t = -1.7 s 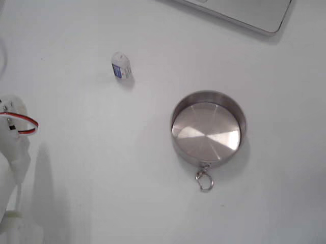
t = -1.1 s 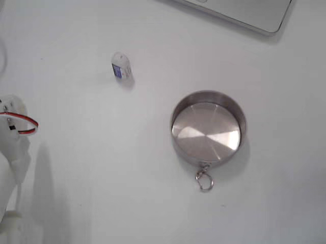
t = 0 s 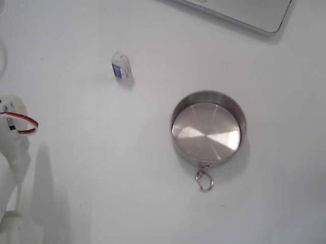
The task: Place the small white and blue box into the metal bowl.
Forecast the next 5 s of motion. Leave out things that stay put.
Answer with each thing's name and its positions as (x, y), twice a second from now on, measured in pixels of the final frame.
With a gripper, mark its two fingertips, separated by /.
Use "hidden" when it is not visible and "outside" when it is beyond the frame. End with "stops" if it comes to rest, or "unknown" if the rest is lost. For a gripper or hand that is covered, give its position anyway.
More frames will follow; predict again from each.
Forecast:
white robot gripper: outside outside outside outside outside outside outside outside (77, 29)/(81, 30) (90, 35)/(94, 37) (97, 39)/(102, 42)

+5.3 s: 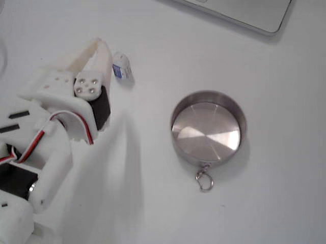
small white and blue box: (121, 66) (121, 66) (121, 66) (121, 66) (121, 66) (121, 66) (121, 66) (121, 66) (125, 67) (146, 72) (166, 77)
white robot gripper: (97, 39)/(102, 42) (104, 37)/(109, 40) (104, 71)/(109, 74) (108, 67)/(113, 69) (112, 69)/(134, 73) (107, 67)/(138, 72) (103, 58)/(141, 66) (108, 55)/(145, 62) (115, 57)/(151, 65) (138, 61)/(167, 71) (162, 66)/(184, 77)

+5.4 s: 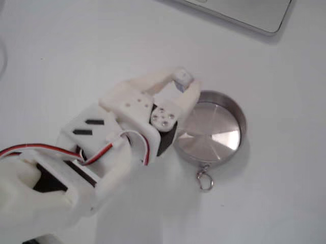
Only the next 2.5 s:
small white and blue box: (183, 81) (203, 113) (192, 137) (207, 139) (210, 139) (210, 139)
white robot gripper: (180, 70)/(197, 81) (206, 96)/(222, 108) (191, 92)/(205, 104) (113, 48)/(120, 51) (52, 24)/(56, 26) outside

